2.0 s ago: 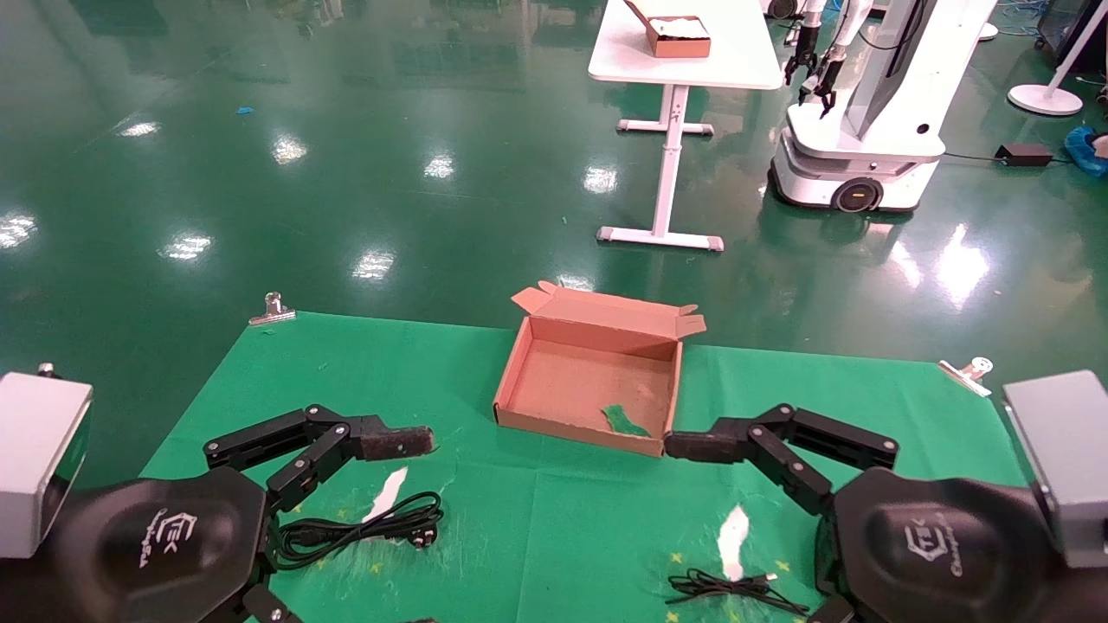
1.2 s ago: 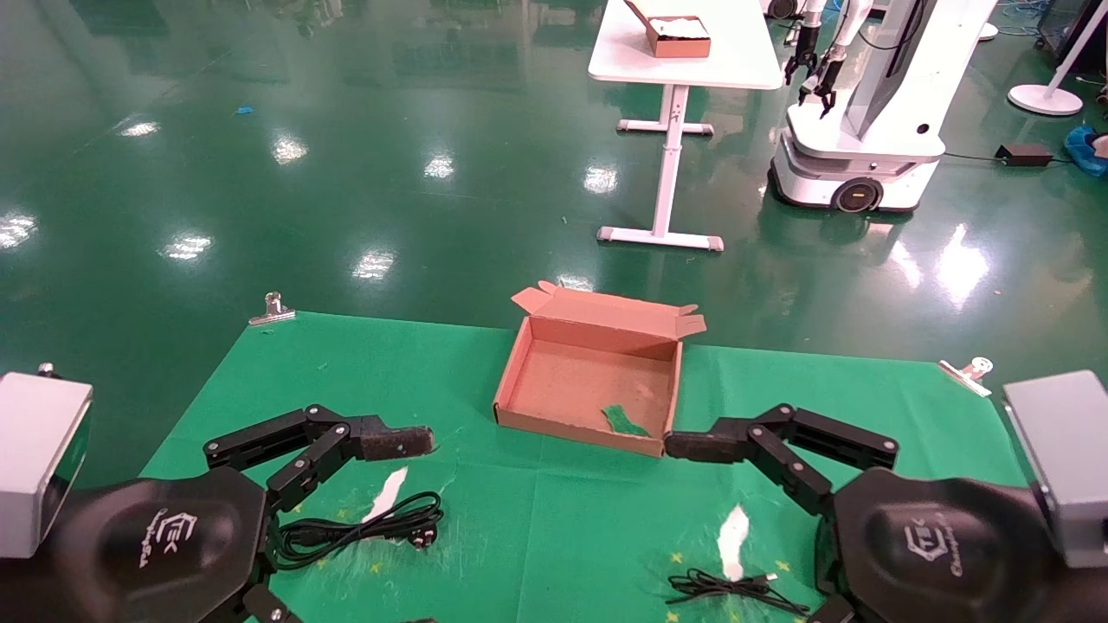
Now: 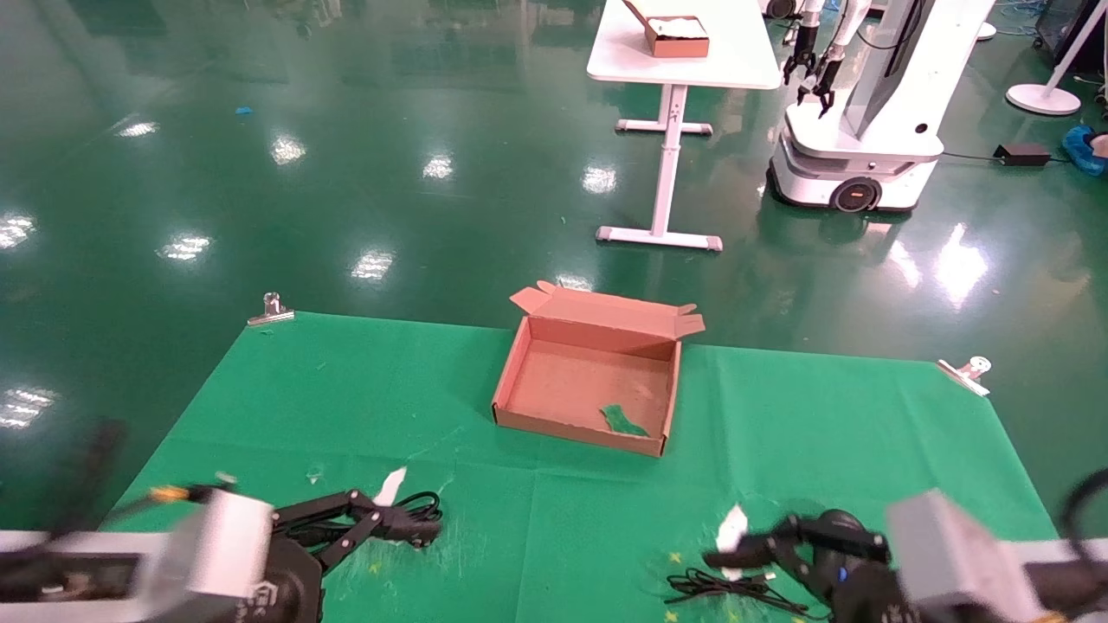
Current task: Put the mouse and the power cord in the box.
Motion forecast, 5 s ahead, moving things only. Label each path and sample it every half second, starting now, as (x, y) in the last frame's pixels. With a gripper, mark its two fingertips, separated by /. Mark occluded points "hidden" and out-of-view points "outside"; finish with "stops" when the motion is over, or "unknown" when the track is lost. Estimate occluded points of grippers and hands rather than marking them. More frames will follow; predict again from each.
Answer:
black bundled power cord: (353, 531) (353, 531) (353, 531) (353, 531) (353, 531) (353, 531) (353, 531) (353, 531) (353, 530) (367, 514) (403, 479)
robot's left gripper: outside/(428, 544) (388, 621)/(393, 528) (380, 579)/(380, 502) (371, 546)/(369, 478) (362, 544)/(359, 478) (362, 545)/(360, 478) (362, 545)/(360, 478) (362, 545)/(360, 478) (363, 541)/(361, 482) (366, 530)/(364, 492) (367, 518)/(366, 504)
robot's right gripper: outside/(709, 556) outside/(731, 577) outside/(732, 579) outside/(743, 576) outside/(759, 596) outside/(766, 565) (741, 608)/(735, 533) (734, 594)/(729, 524) (732, 590)/(727, 527) (728, 581)/(725, 541) (725, 568)/(724, 554)

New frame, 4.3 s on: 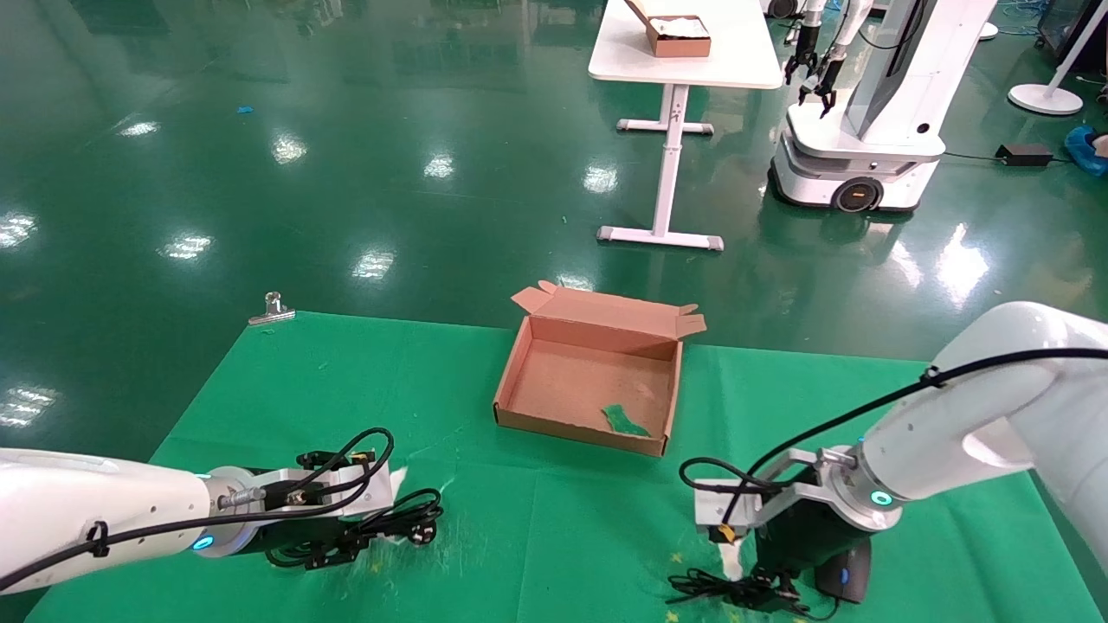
black bundled power cord: (353, 528) (389, 493) (425, 459) (460, 424) (517, 418) (574, 411) (588, 411) stops
black wired mouse: (841, 557) (843, 543) (845, 528) (847, 514) (819, 475) (792, 435) (718, 408) (640, 383) (597, 365) (606, 374) (613, 381)
robot's left gripper: (365, 535)/(363, 488) (367, 522)/(366, 500) (371, 504)/(370, 495) (486, 417)/(485, 408) (595, 374)/(595, 366) (590, 373)/(589, 363) (448, 314)/(439, 289) (351, 311)/(328, 265) stops
robot's right gripper: (729, 585)/(726, 534) (725, 573)/(724, 550) (725, 549)/(725, 541) (756, 432)/(756, 426) (805, 367)/(805, 361) (785, 339)/(785, 333) (708, 300)/(707, 294) (592, 296)/(591, 291) (549, 337)/(547, 333) (588, 354)/(586, 349) (595, 355)/(591, 344)

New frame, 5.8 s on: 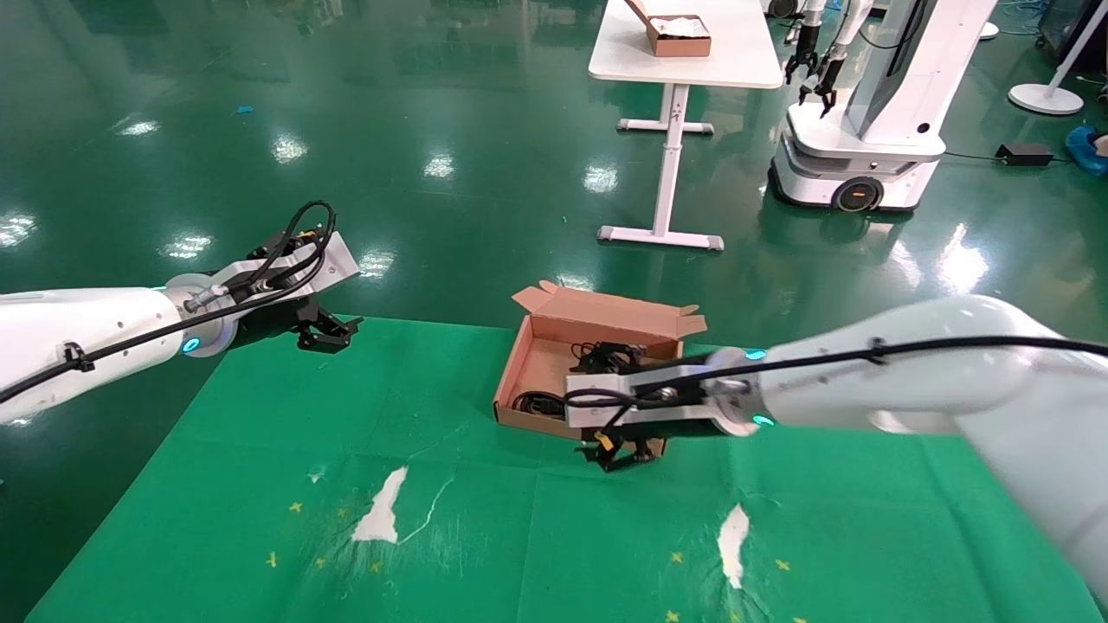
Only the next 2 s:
robot's left gripper: (351, 317)/(323, 259) (375, 358)/(345, 303) (430, 425)/(397, 371) (467, 466)/(436, 401) (461, 527)/(441, 426)
robot's right gripper: (574, 427)/(571, 376) (555, 470)/(571, 397) (575, 488)/(600, 401) (643, 550)/(660, 425) (676, 596)/(684, 447)

